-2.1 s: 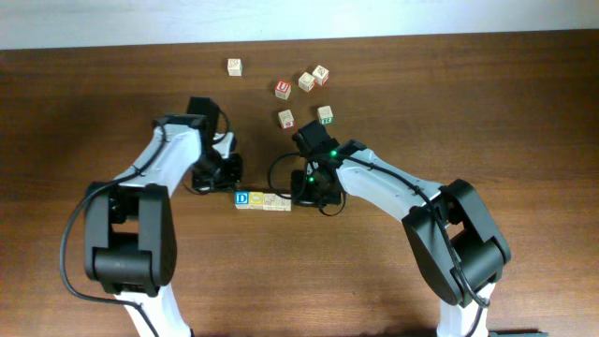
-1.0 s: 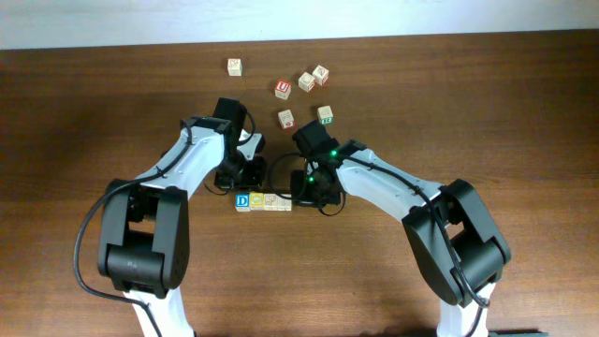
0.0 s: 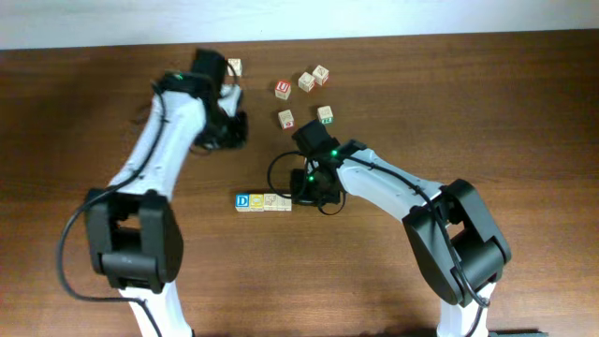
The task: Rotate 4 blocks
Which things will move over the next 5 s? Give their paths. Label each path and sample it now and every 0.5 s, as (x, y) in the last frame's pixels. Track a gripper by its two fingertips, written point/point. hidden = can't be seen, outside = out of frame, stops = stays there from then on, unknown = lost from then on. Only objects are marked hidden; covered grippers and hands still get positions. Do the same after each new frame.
robot's left gripper: (240, 150)/(247, 150) (202, 194)/(202, 194) (237, 203)/(237, 203) (243, 199)/(243, 199) (245, 198)/(245, 198) (240, 200)/(240, 200) (227, 194)/(227, 194) (236, 201)/(236, 201) (239, 200)/(239, 200) stops

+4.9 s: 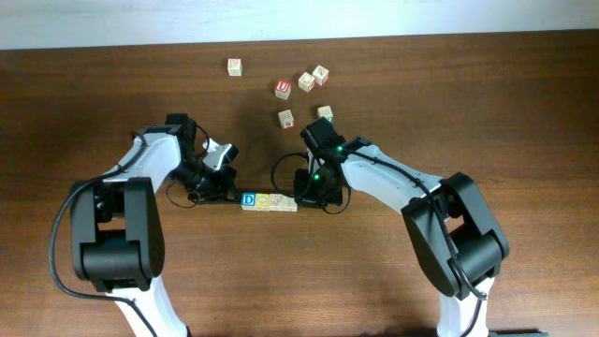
blue D block: (249, 201) (247, 201) (243, 200) (239, 200) (237, 200) (237, 201) (242, 203) stops
yellow letter block: (262, 202) (261, 200) (256, 199) (251, 198) (246, 197) stops
pale wooden picture block: (276, 202) (275, 199) (270, 198) (263, 196) (256, 194) (250, 193) (245, 193) stops
wooden block with yellow face: (290, 202) (289, 198) (284, 197) (274, 194) (266, 190) (257, 188) (247, 188) (241, 187) stops
robot's left gripper: (243, 201)/(243, 201) (242, 201)/(242, 201) (240, 202)/(240, 202) (236, 202)/(236, 202) (233, 203)/(233, 203) (232, 203)/(232, 203) (240, 202)/(240, 202) (227, 201)/(227, 201) (202, 174)/(202, 174) (201, 174)/(201, 174) (198, 167)/(198, 167)
robot's right gripper: (299, 204)/(299, 204) (298, 202)/(298, 202) (292, 196)/(293, 196) (283, 189)/(283, 189) (276, 189)/(276, 189) (253, 183)/(254, 183) (246, 185)/(246, 185) (243, 184)/(243, 184) (244, 185)/(244, 184) (242, 182)/(242, 182) (252, 164)/(253, 164)

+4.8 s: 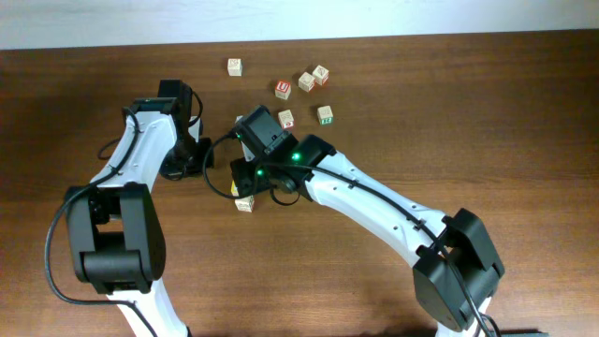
robot's left gripper: (201, 174)/(201, 174) (168, 135)/(170, 135) (105, 225)/(155, 199) (112, 228)/(160, 201) (112, 228)/(160, 202) (112, 228)/(160, 201) (112, 228)/(160, 201) (109, 207)/(160, 187) (129, 219)/(183, 213) stops
robot's right gripper: (240, 178)/(240, 178) (328, 123)/(353, 118) (414, 184)/(443, 184) (416, 197)/(470, 202) (444, 194)/(502, 194) (414, 206)/(463, 200) stops

